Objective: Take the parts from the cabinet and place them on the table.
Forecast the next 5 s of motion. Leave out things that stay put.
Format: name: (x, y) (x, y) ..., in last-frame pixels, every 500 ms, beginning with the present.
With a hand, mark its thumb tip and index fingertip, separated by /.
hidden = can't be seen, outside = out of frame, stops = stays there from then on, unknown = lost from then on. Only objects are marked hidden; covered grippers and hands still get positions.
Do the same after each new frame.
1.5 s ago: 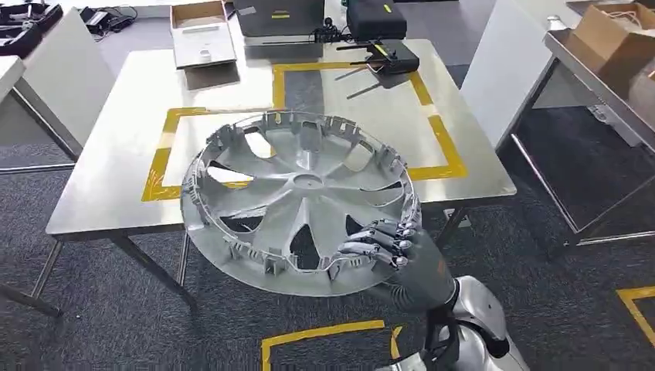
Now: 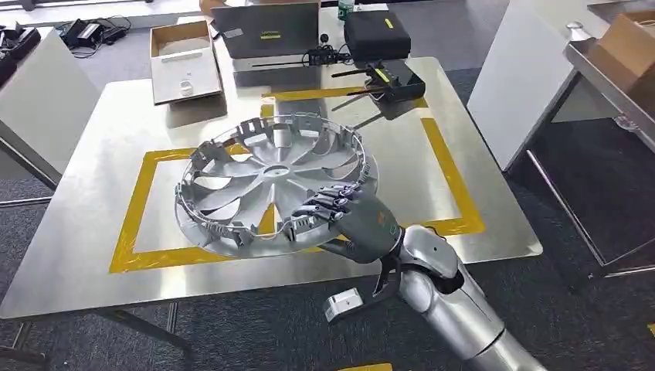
silver plastic hubcap: (276, 185) (345, 134) (402, 131) (414, 135) (408, 144) (402, 153) (403, 155) (386, 149) (392, 138) (379, 121) (383, 107)
right robot hand: (310, 239)/(293, 213) (342, 168)/(339, 147) (392, 158)/(384, 137) (412, 157)/(409, 121) (415, 151)/(411, 112) (418, 145)/(412, 102) (417, 143)/(407, 106) (419, 151)/(411, 113) (431, 153)/(426, 113) (436, 153)/(431, 115) (441, 154)/(436, 118)

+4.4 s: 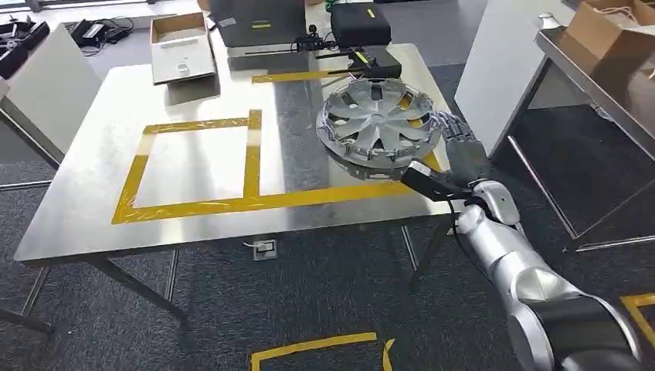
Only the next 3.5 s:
silver plastic hubcap: (378, 123) (384, 111) (380, 93) (382, 78) (381, 63) (379, 55) (358, 48) (358, 48)
right robot hand: (436, 153)/(430, 114) (439, 153)/(435, 117) (445, 155)/(439, 119) (444, 159)/(438, 120) (447, 163)/(441, 124) (451, 177)/(446, 137) (444, 229)/(442, 203) (421, 298)/(430, 304)

